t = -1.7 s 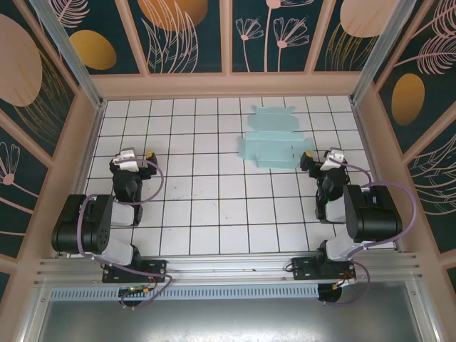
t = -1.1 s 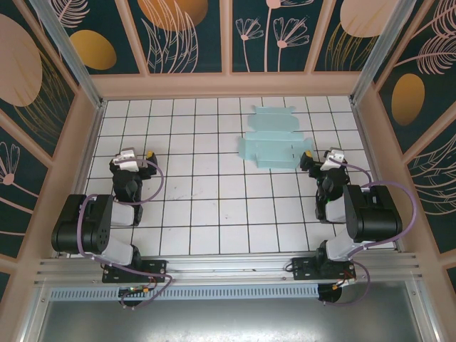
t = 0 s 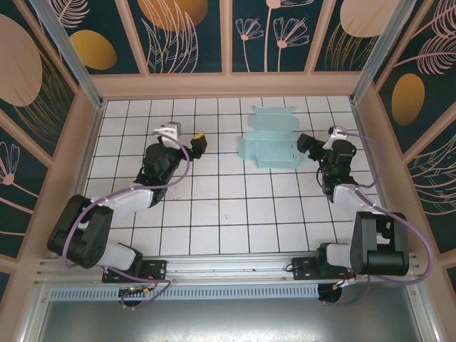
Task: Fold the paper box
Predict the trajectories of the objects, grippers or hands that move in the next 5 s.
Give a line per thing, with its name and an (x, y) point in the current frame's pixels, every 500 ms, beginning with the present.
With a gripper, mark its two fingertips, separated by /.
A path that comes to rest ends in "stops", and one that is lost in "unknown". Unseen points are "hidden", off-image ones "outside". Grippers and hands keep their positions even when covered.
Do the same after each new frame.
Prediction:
light blue paper box: (274, 140) (265, 142) (256, 143) (242, 149) (235, 154) (235, 154) (231, 157) (227, 161) stops
robot's left gripper: (178, 129)/(201, 133) (187, 133)/(208, 133) (187, 137)/(208, 137) (188, 137)/(209, 138) (197, 122)/(215, 121) (216, 137)/(225, 135) (205, 154)/(214, 150) (213, 154)/(226, 149) (228, 160)/(230, 159) stops
robot's right gripper: (304, 135)/(325, 142) (291, 151)/(306, 154) (294, 158)/(294, 158) (272, 158)/(272, 158) (261, 152)/(278, 147) (238, 179)/(253, 178) (243, 164)/(256, 167) (255, 149)/(269, 152) (263, 157)/(275, 163) (256, 154)/(265, 161) (250, 152)/(255, 156)

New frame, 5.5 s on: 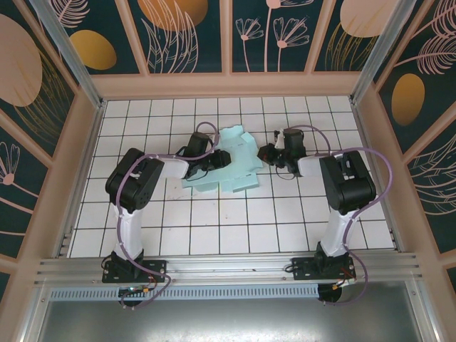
light blue paper box: (224, 162) (231, 162) (241, 161) (240, 160) (239, 159) (239, 158) (236, 158) (236, 161) (235, 164) (233, 167) (232, 168)
robot's left gripper: (225, 161)/(230, 160) (215, 157)/(230, 152) (196, 151)/(213, 145) (196, 151)/(213, 146) (197, 152)/(214, 147) (196, 152)/(214, 148) (198, 150)/(216, 146) (198, 149)/(216, 145) (202, 139)/(219, 138) (211, 147)/(225, 149) (217, 146)/(230, 148)
robot's right gripper: (258, 153)/(259, 153) (261, 152)/(261, 152) (273, 153)/(273, 153) (270, 149)/(270, 149) (267, 151)/(267, 151) (265, 151)/(265, 151) (263, 149)/(263, 149) (266, 152)/(266, 152) (267, 149)/(267, 149) (264, 152)/(264, 152) (263, 153)/(263, 153)

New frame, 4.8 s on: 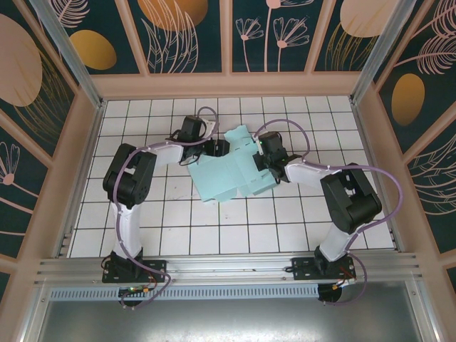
robot's left gripper: (216, 146)/(228, 148) (220, 146)/(233, 148) (228, 147)/(238, 148) (234, 160)/(244, 163) (236, 158)/(242, 160) (232, 157)/(240, 158) (224, 136)/(240, 137) (238, 113)/(251, 115) (244, 134)/(253, 135) (238, 134)/(251, 135) (223, 124)/(238, 125)

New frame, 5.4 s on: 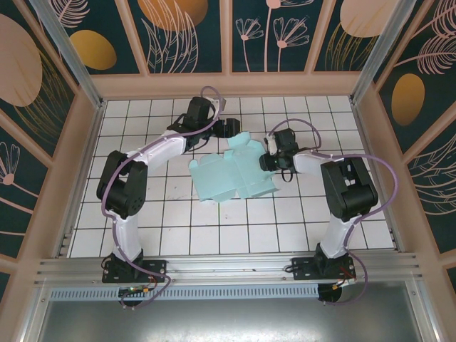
light blue paper box: (234, 170) (231, 170) (228, 169) (231, 172) (235, 175) (234, 175) (233, 179) (231, 182) (230, 182) (227, 181) (222, 179)
robot's left gripper: (223, 125)/(238, 125) (223, 125)/(238, 126) (195, 132)/(214, 128) (181, 135)/(199, 128) (187, 136)/(203, 129) (186, 137)/(202, 130) (200, 140)/(210, 136) (204, 154)/(215, 153) (205, 160)/(214, 162) (212, 157)/(218, 159) (213, 156)/(219, 158)
robot's right gripper: (263, 163)/(271, 161) (268, 163)/(268, 163) (259, 157)/(260, 156) (252, 149)/(252, 149) (253, 153)/(253, 152) (247, 153)/(247, 152) (243, 157)/(243, 156) (242, 157)/(242, 157) stops

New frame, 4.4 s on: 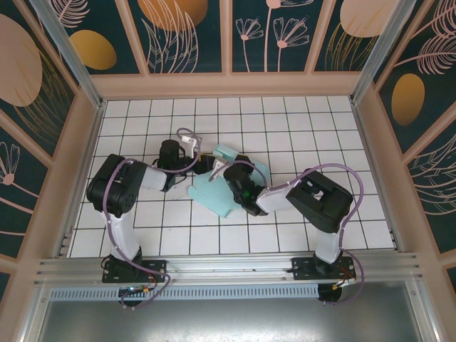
light blue paper box: (228, 181) (223, 180) (221, 179) (218, 181) (217, 184) (219, 184) (219, 183) (217, 180) (229, 183) (227, 189) (225, 194)
robot's left gripper: (211, 157)/(218, 159) (212, 156)/(219, 159) (215, 154)/(218, 156) (214, 155)/(221, 159) (210, 156)/(220, 160) (209, 158)/(216, 161) (212, 162)/(215, 163) (214, 162)/(215, 163) (218, 162)/(218, 163) (221, 162)/(222, 163) (213, 172)/(215, 173)
robot's right gripper: (241, 156)/(241, 156) (238, 156)/(238, 156) (239, 156)/(239, 156) (238, 157)/(238, 156) (236, 159)/(236, 159) (238, 159)/(239, 158) (238, 157)/(238, 157) (228, 163)/(235, 150) (234, 130)/(249, 125) (231, 141)/(243, 143) (222, 141)/(233, 142)

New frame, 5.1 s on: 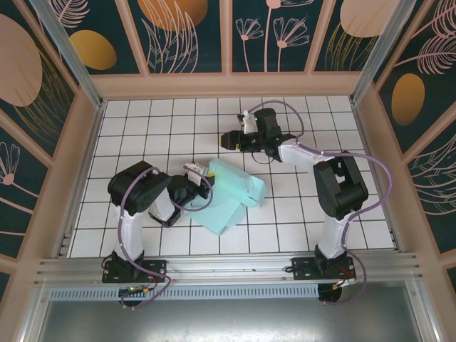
robot's left gripper: (213, 172)/(214, 173) (213, 173)/(216, 175) (212, 171)/(217, 174) (209, 168)/(215, 171) (217, 166)/(218, 167) (213, 164)/(218, 167) (212, 163)/(219, 167) (215, 165)/(219, 167) (215, 163)/(219, 166) stops
robot's right gripper: (220, 142)/(230, 143) (212, 155)/(222, 156) (213, 158)/(220, 158) (213, 159)/(221, 158) (213, 159)/(221, 157) stops

